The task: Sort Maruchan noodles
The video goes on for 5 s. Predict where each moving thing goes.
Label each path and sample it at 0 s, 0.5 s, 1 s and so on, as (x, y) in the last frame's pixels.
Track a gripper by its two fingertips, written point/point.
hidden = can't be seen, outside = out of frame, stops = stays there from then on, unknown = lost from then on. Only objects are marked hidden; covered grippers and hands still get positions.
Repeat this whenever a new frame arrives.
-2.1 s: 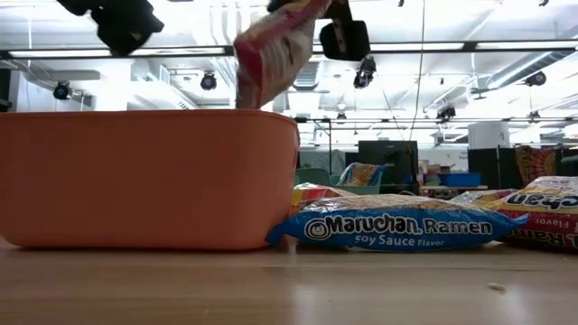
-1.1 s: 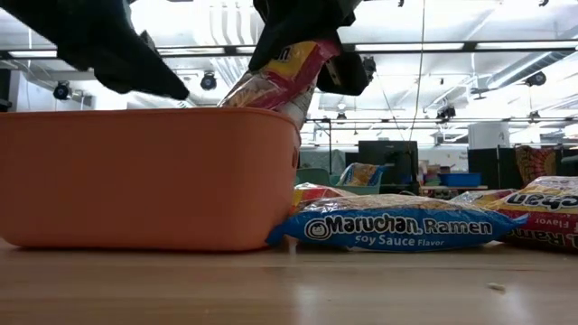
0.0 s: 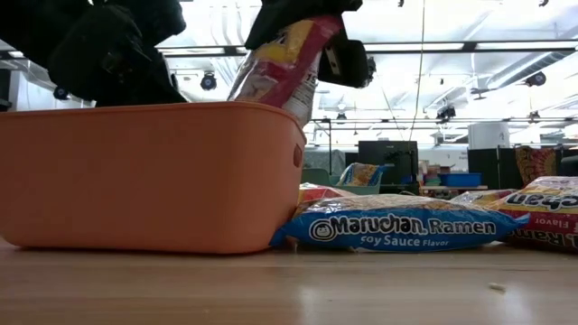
pink ramen packet: (278, 79) (260, 88) (256, 143) (256, 155) stops
robot's left gripper: (219, 129)/(219, 128) (222, 127)/(222, 126) (210, 72)/(202, 66) (189, 98)/(180, 96) (218, 57)/(213, 54) (246, 94)/(244, 94) (247, 100)/(246, 99) (219, 134)/(217, 134) (237, 135)/(238, 134) (246, 157)/(248, 158) (247, 163)/(249, 165)
robot's right gripper: (255, 47)/(257, 53) (257, 10)/(270, 47) (333, 24)/(332, 39) outside outside (348, 56)/(348, 58) (346, 84)/(347, 86) (354, 90)/(354, 92) (349, 87)/(350, 88) (352, 101)/(352, 102) (347, 113)/(348, 113)

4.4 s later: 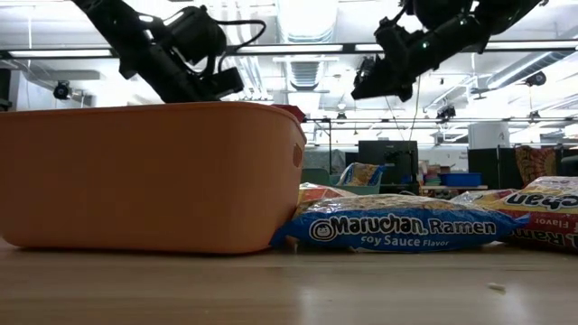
robot's left gripper: (245, 154)/(247, 156) (247, 163)/(249, 164) (244, 165)/(246, 167) (244, 166)/(246, 168) (242, 168)/(244, 170) (242, 166)/(245, 168) (251, 158)/(253, 159) (254, 156)/(255, 156) (244, 169)/(245, 170) (228, 188)/(228, 188) (223, 192)/(224, 193)
robot's right gripper: (352, 96)/(352, 97) (347, 112)/(348, 113) (347, 113)/(348, 113) (345, 110)/(346, 111) stops

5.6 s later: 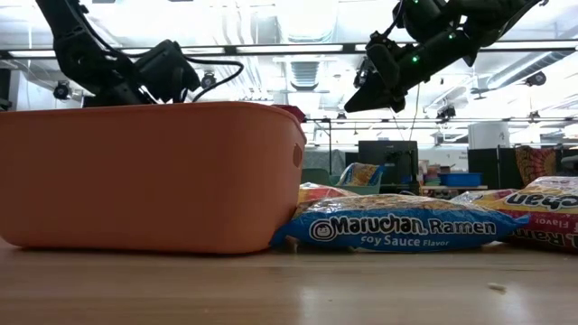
green plastic bin: (329, 190) (329, 190) (329, 190) (329, 190) (329, 190) (329, 190) (340, 185) (340, 188) stops
robot's left gripper: (216, 201)/(216, 201) (224, 147)/(224, 146) (205, 126)/(204, 124) (201, 133)/(201, 131) (198, 160)/(201, 156) (196, 182)/(206, 172) (200, 192)/(212, 181) (203, 207)/(218, 195) (209, 210)/(223, 198) (218, 207)/(221, 204) (224, 185)/(225, 185)
robot's right gripper: (344, 109)/(345, 109) (344, 108)/(345, 109) (319, 115)/(319, 116) (278, 118)/(279, 120) (262, 158)/(263, 159) (267, 176)/(268, 176) (264, 192)/(265, 192) (270, 215)/(271, 215) (269, 213)/(270, 213) (269, 211)/(270, 210) (269, 164)/(270, 164)

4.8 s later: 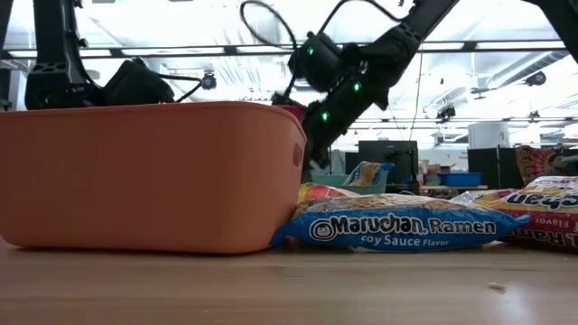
orange ramen packet: hidden hidden (221, 104) (195, 111) hidden hidden hidden hidden hidden hidden hidden
robot's left gripper: (220, 201)/(220, 200) (229, 149)/(229, 149) (222, 93)/(222, 93) (190, 90)/(190, 90) (177, 127)/(177, 127) (173, 143)/(173, 143) (172, 159)/(173, 160) (164, 154)/(166, 157) (183, 126)/(188, 126) (208, 39)/(210, 33) (202, 35)/(200, 30)
robot's right gripper: (266, 184)/(267, 184) (281, 129)/(281, 130) (301, 118)/(302, 119) (310, 118)/(311, 119) (316, 127)/(317, 127) (317, 128)/(317, 128) (317, 128)/(318, 129) (317, 128)/(318, 129) (316, 127)/(317, 128) (316, 128)/(317, 128) (326, 138)/(327, 139)

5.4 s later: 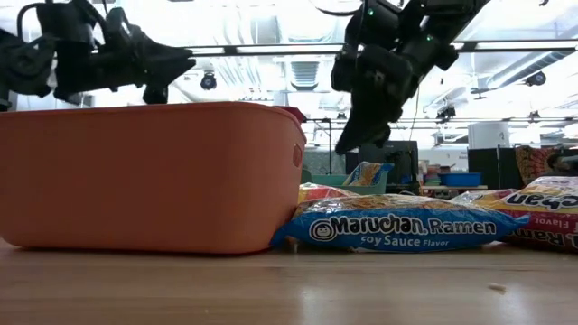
orange ramen packet: (321, 202) (326, 197) (335, 199) (339, 202) (339, 202) (343, 201) (350, 200) stops
robot's left gripper: (194, 58)/(192, 52) (190, 35)/(185, 28) (193, 41)/(187, 33) (196, 48)/(191, 40) (196, 48)/(190, 40) (196, 48)/(191, 41) (196, 49)/(191, 41) (206, 71)/(204, 64) (211, 71)/(209, 65) stops
robot's right gripper: (338, 151)/(338, 153) (341, 203)/(341, 204) (362, 180)/(362, 180) (357, 174)/(357, 174) (356, 175)/(356, 175) (374, 200)/(374, 200) (390, 208)/(390, 208) (399, 198)/(401, 199) (396, 190)/(410, 198) (428, 181)/(450, 189) (477, 192)/(497, 191)

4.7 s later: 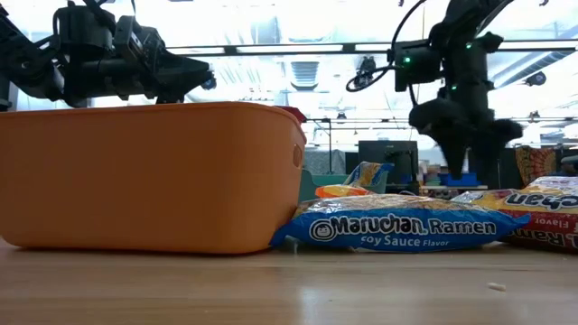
red ramen packet: (495, 205) (497, 205) (494, 197) (460, 168) (400, 107) (353, 81) (305, 54) stops
robot's left gripper: (211, 71)/(209, 65) (211, 71)/(209, 65) (211, 71)/(209, 65) (211, 68)/(209, 62) (211, 68)/(208, 61) (210, 60)/(208, 53) (208, 46)/(204, 35) (213, 58)/(203, 29) stops
robot's right gripper: (459, 179)/(482, 183) (473, 199)/(487, 197) (470, 205)/(470, 205) (436, 160)/(436, 160) (385, 88)/(385, 88) (329, 48)/(329, 48) (303, 37)/(303, 37) stops

